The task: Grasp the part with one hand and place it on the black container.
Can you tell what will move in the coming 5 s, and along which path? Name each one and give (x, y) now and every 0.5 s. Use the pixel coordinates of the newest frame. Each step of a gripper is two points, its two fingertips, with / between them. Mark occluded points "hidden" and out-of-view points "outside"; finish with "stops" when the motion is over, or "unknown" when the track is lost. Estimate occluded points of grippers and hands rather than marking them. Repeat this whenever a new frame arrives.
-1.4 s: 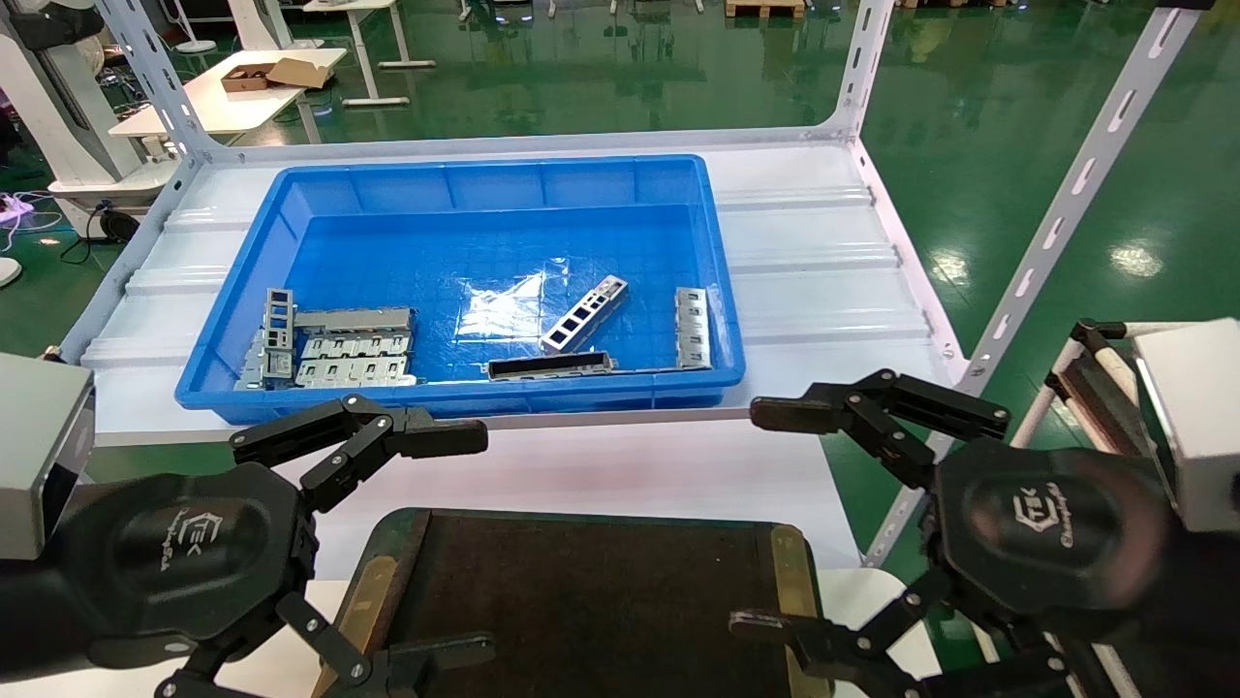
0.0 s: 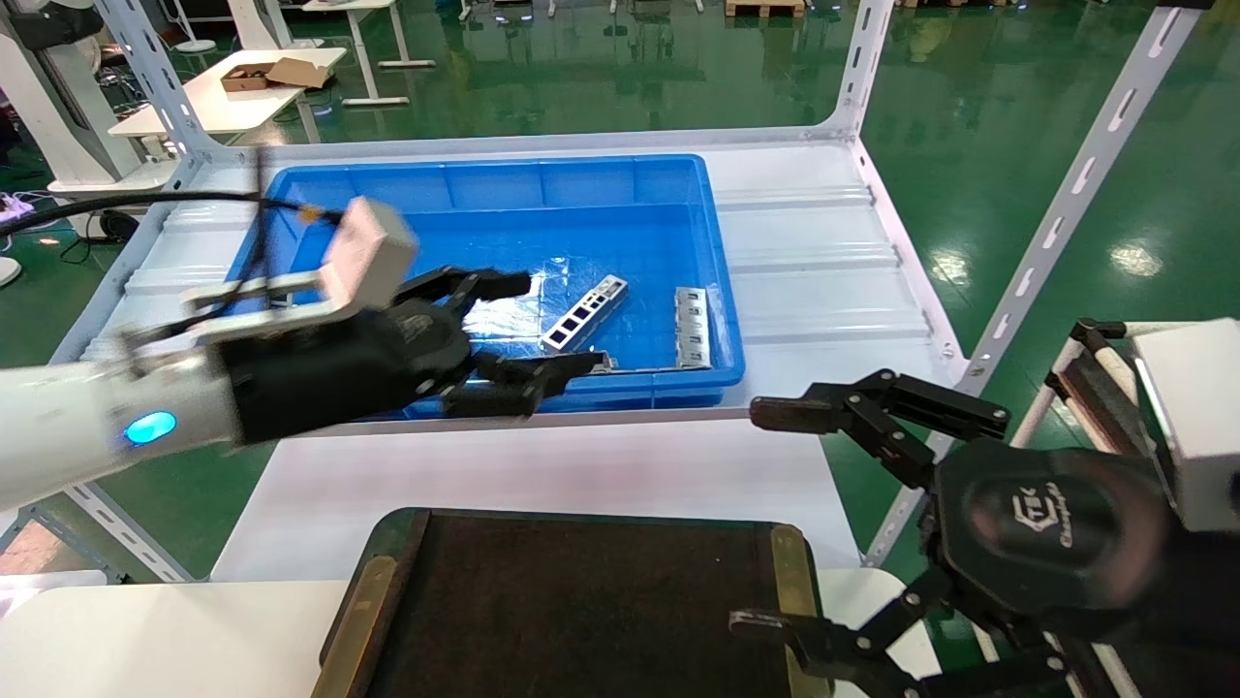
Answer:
perforated silver metal bracket: (583, 314) (583, 314) (583, 314) (583, 314) (584, 292) (617, 275) (663, 527) (648, 544) (634, 560) (625, 575) (623, 581)
robot's left gripper: (577, 362)/(530, 295) (610, 321)/(560, 273) (599, 325)/(553, 287) (582, 329)/(551, 304) (577, 303)/(564, 293) (610, 258)/(600, 248) (642, 517)/(635, 501) (639, 622)/(628, 613) (631, 581)/(619, 578) (626, 591)/(614, 590) (621, 592)/(609, 591)
robot's right gripper: (748, 618)/(750, 405) (748, 618)/(750, 405) (740, 607)/(743, 411) (718, 563)/(723, 439) (707, 517)/(709, 476) (707, 502)/(707, 491) stops

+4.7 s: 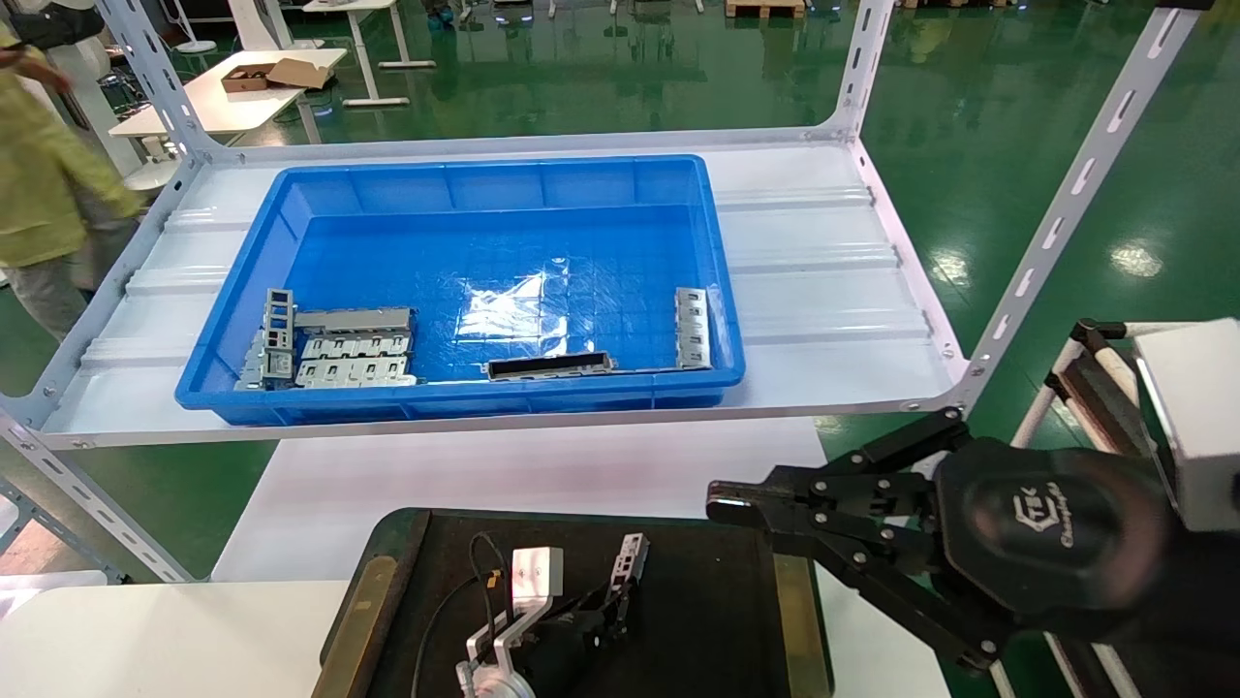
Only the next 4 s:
robot's left gripper: (623, 594)/(611, 593) (626, 591)/(613, 591) (640, 588)/(623, 587) (646, 571)/(608, 565) (625, 595)/(570, 568) (566, 608)/(515, 560) (545, 604)/(506, 531) (532, 581)/(500, 485) (528, 561)/(502, 450)
robot's right gripper: (706, 501)/(707, 491) (706, 501)/(707, 491) (707, 514)/(709, 479) (715, 555)/(719, 446) (737, 601)/(740, 415) (748, 618)/(749, 405) stops

